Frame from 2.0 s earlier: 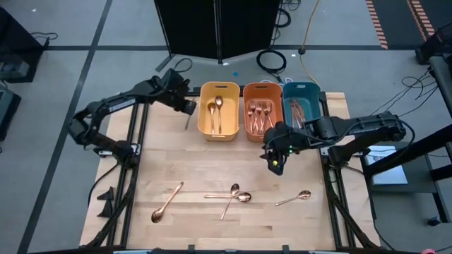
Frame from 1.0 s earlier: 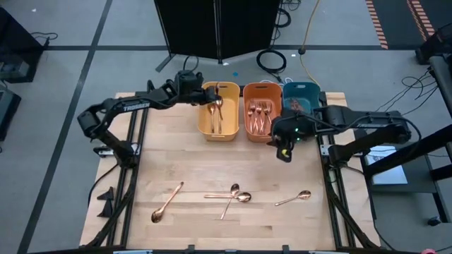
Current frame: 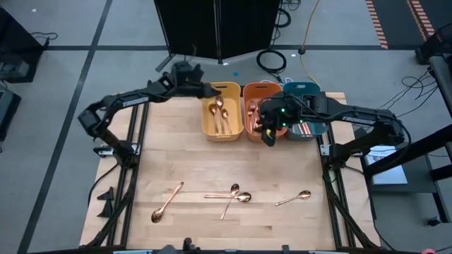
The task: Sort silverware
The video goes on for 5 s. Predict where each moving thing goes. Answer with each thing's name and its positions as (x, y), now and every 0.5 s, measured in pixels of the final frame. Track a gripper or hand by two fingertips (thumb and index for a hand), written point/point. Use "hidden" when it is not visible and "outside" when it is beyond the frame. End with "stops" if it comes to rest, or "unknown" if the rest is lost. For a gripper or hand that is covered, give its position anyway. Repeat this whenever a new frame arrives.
large copper spoon: (166, 204) (166, 204) (166, 204) (166, 204) (166, 204) (166, 204) (177, 191) (189, 161) (201, 119) (209, 95) (211, 99)
robot's left gripper: (219, 93)/(222, 94) (201, 134)/(202, 139) (185, 182)/(189, 186) (164, 200)/(169, 204) (166, 198)/(171, 203) (163, 204)/(166, 207) (171, 199)/(171, 199) (202, 153)/(202, 153) (205, 106)/(205, 106) (211, 90)/(211, 90) (212, 92)/(212, 92)
robot's right gripper: (254, 131)/(256, 125) (247, 137)/(251, 133) (247, 146)/(249, 140) (254, 170)/(255, 163) (247, 171)/(248, 164) (247, 168)/(247, 161) (247, 168)/(248, 161) (261, 173)/(262, 166) (253, 158)/(254, 151) (244, 118)/(248, 113) (244, 114)/(248, 107)

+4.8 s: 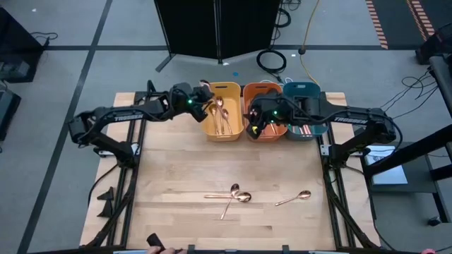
large copper spoon: (208, 97) (214, 103) (220, 108) (224, 111) (227, 113) stops
human hand: (159, 248)/(174, 249) (164, 244)/(179, 246) (170, 240)/(185, 242) (173, 237)/(188, 240) outside outside outside outside outside outside outside
robot's left gripper: (213, 94)/(213, 94) (215, 98)/(215, 98) (220, 103)/(219, 104) (220, 103)/(219, 103) (216, 93)/(217, 95) (220, 170)/(220, 172) (221, 203)/(221, 205) (231, 198)/(230, 206) (232, 195)/(232, 203) stops
robot's right gripper: (244, 115)/(248, 109) (245, 113)/(248, 107) (250, 117)/(253, 111) (250, 118)/(253, 111) (253, 117)/(256, 110) (267, 142)/(270, 135) (262, 186)/(264, 180) (263, 202)/(265, 196) stops

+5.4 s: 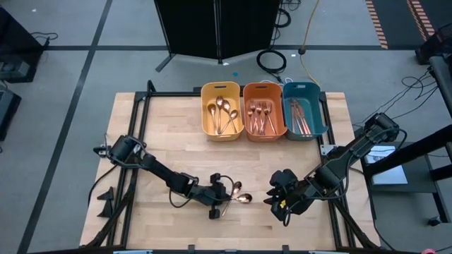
robot's left gripper: (230, 198)/(230, 198) (232, 200)/(232, 200) (228, 203)/(228, 203) (237, 207)/(237, 207) (233, 197)/(233, 197) (232, 190)/(232, 190) (229, 192)/(230, 198) (231, 193)/(230, 200) (229, 196)/(228, 202) stops
robot's right gripper: (264, 201)/(267, 195) (264, 201)/(267, 195) (264, 201)/(267, 195) (264, 200)/(266, 194) (264, 198)/(267, 192) (265, 197)/(267, 191) (263, 194)/(265, 187) stops

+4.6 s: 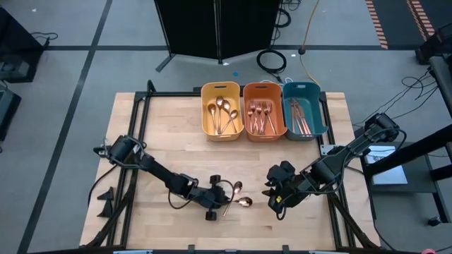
large copper spoon: (232, 201) (233, 198) (225, 153) (219, 117) (221, 117) (224, 117) stops
robot's left gripper: (228, 199)/(228, 200) (230, 199)/(230, 199) (235, 183)/(235, 183) (220, 114)/(220, 114) (218, 104)/(219, 103) (219, 101)/(222, 100) (239, 121)/(240, 123) (236, 149)/(238, 152) (234, 149)/(236, 153) stops
robot's right gripper: (263, 192)/(265, 186) (263, 193)/(266, 187) (264, 189)/(266, 183) (266, 162)/(268, 155) (264, 152)/(267, 145) (261, 146)/(265, 141) (270, 178)/(271, 171) (299, 196)/(298, 188) (293, 200)/(290, 193) (295, 200)/(293, 195) (292, 202)/(292, 200)

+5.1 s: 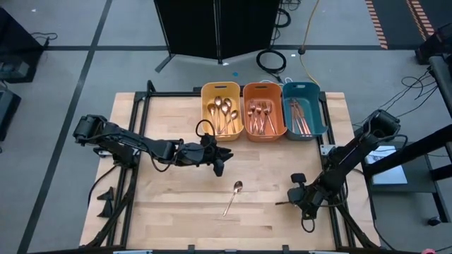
small copper spoon: (233, 196) (233, 196) (232, 197) (232, 198) (232, 198) (232, 198) (232, 198) hidden (232, 198) (234, 189) (238, 173)
small copper spoon: (295, 202) (277, 188) (263, 188) (251, 187) (251, 187) (251, 188) (256, 190) stops
robot's left gripper: (231, 151)/(234, 154) (233, 157)/(235, 158) (243, 163)/(244, 163) (246, 168)/(247, 172) (251, 185)/(254, 187) (250, 186)/(254, 188) (243, 186)/(247, 188) (242, 177)/(246, 181) (230, 197)/(234, 201) (229, 198)/(232, 201) (230, 194)/(230, 194)
robot's right gripper: (293, 202)/(292, 201) (276, 192)/(276, 192) (260, 169)/(260, 169) (268, 173)/(268, 173) (281, 172)/(281, 172) (286, 169)/(286, 169) stops

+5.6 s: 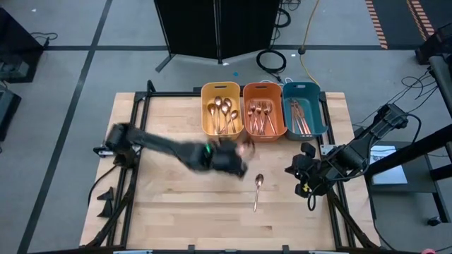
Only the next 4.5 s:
small copper spoon: (242, 154) (231, 115) (228, 112) (226, 119) stops
small copper spoon: (258, 190) (258, 190) (258, 190) (258, 190) (258, 190) (258, 190) (252, 190) (245, 189) (239, 188) (235, 190)
robot's left gripper: (238, 156)/(238, 156) (229, 107)/(229, 107) (226, 106)/(228, 107) (230, 111)/(234, 112) (256, 142)/(259, 144) (260, 182)/(262, 184) (262, 190)/(264, 192) (248, 192)/(249, 193) (237, 192)/(238, 194) (231, 188)/(232, 189)
robot's right gripper: (286, 171)/(286, 171) (281, 160)/(281, 160) (281, 152)/(281, 152) (283, 154)/(283, 154) (286, 165)/(286, 165) (284, 168)/(284, 168) (287, 173)/(287, 173) stops

